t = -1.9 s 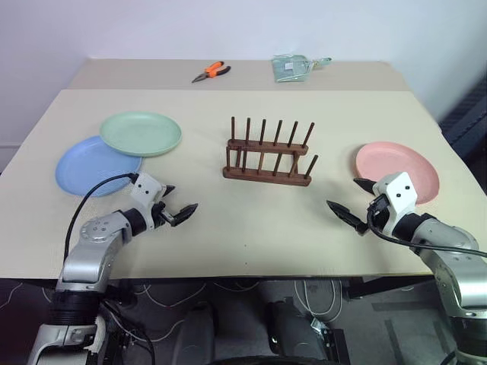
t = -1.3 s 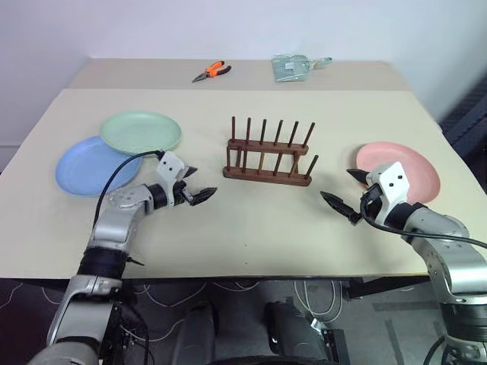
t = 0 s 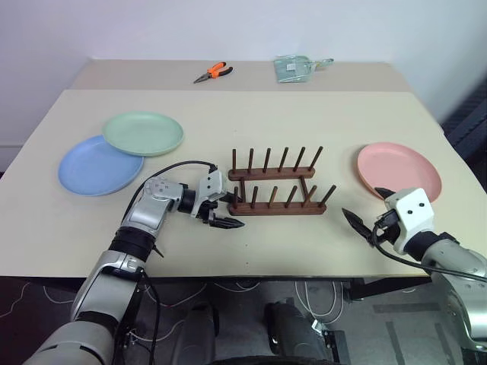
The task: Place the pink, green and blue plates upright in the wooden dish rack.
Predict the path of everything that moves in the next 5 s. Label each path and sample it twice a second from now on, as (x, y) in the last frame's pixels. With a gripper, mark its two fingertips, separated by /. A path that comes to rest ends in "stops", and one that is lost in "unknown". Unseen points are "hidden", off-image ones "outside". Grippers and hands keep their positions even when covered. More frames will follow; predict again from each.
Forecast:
wooden dish rack: (277, 186) (277, 186) (279, 172) (276, 163) stops
pink plate: (398, 173) (398, 173) (398, 173) (396, 172) (392, 168) (395, 156) (362, 122) (336, 102) (331, 119) (327, 136) (326, 140)
green plate: (142, 134) (142, 134) (142, 134) (142, 134) (142, 134) (142, 134) (142, 134) (142, 134) (142, 134) (142, 134) (145, 124)
left gripper: (243, 200)/(245, 224) (221, 223)/(222, 227) (245, 202)/(247, 205) (247, 194)/(249, 198) (221, 210)/(223, 215) (227, 200)/(228, 205) (225, 192)/(227, 197) (224, 187)/(226, 192) (164, 146)/(182, 147) (103, 106)/(137, 102) (93, 118)/(116, 110)
right gripper: (342, 208)/(374, 188) (321, 226)/(324, 222) (316, 203)/(319, 200) (328, 195)/(333, 190) (380, 197)/(390, 186) (383, 180)/(388, 176) (357, 134)/(363, 132) (336, 103)/(342, 103) (314, 120)/(329, 98) (293, 137)/(317, 93) (260, 168)/(283, 126)

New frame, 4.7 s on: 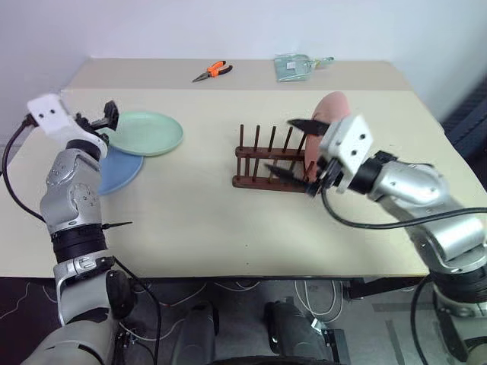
green plate: (142, 134) (147, 118) (171, 99) (249, 73) (256, 72) (269, 59) (281, 90) (287, 119) (287, 135) stops
left gripper: (79, 114)/(113, 101) (102, 121)/(119, 116) (136, 114)/(139, 115) (198, 64)/(201, 62) (187, 67)/(196, 67) (104, 75)/(140, 85) (187, 154)/(207, 171) (204, 175)/(220, 191) (188, 171)/(208, 187) (157, 167)/(180, 181) (108, 176)/(120, 182)
right gripper: (264, 163)/(287, 122) (258, 171)/(281, 129) (250, 171)/(271, 129) (242, 145)/(251, 109) (248, 131)/(247, 125) (247, 112)/(256, 106) (271, 102)/(279, 102) (277, 106)/(289, 108) (271, 101)/(300, 87) (260, 100)/(301, 65) (238, 137)/(265, 96)

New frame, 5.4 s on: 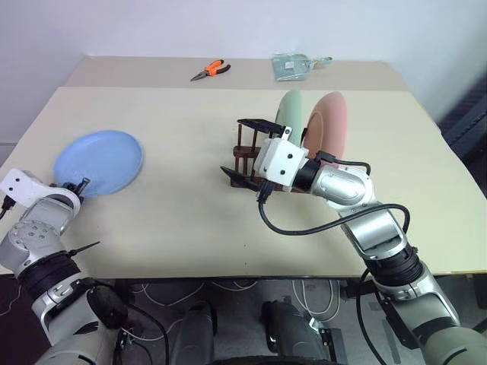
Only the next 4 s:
blue plate: (98, 163) (176, 79) (208, 85) (206, 88) (208, 97) (223, 113) (238, 130) (244, 133) (248, 134)
left gripper: (68, 184)/(72, 183) (129, 75)/(132, 74) (162, 74)/(166, 72) (102, 68)/(123, 64) (44, 71)/(73, 66) (106, 115)/(129, 116) (169, 159)/(186, 167) (177, 167)/(192, 177) (168, 166)/(183, 176)
right gripper: (220, 167)/(237, 121) (211, 167)/(218, 120) (206, 144)/(204, 130) (204, 144)/(202, 137) (204, 140)/(205, 134) (216, 126)/(224, 124) (228, 113)/(242, 113) (278, 114)/(306, 108) (364, 127)/(399, 108)

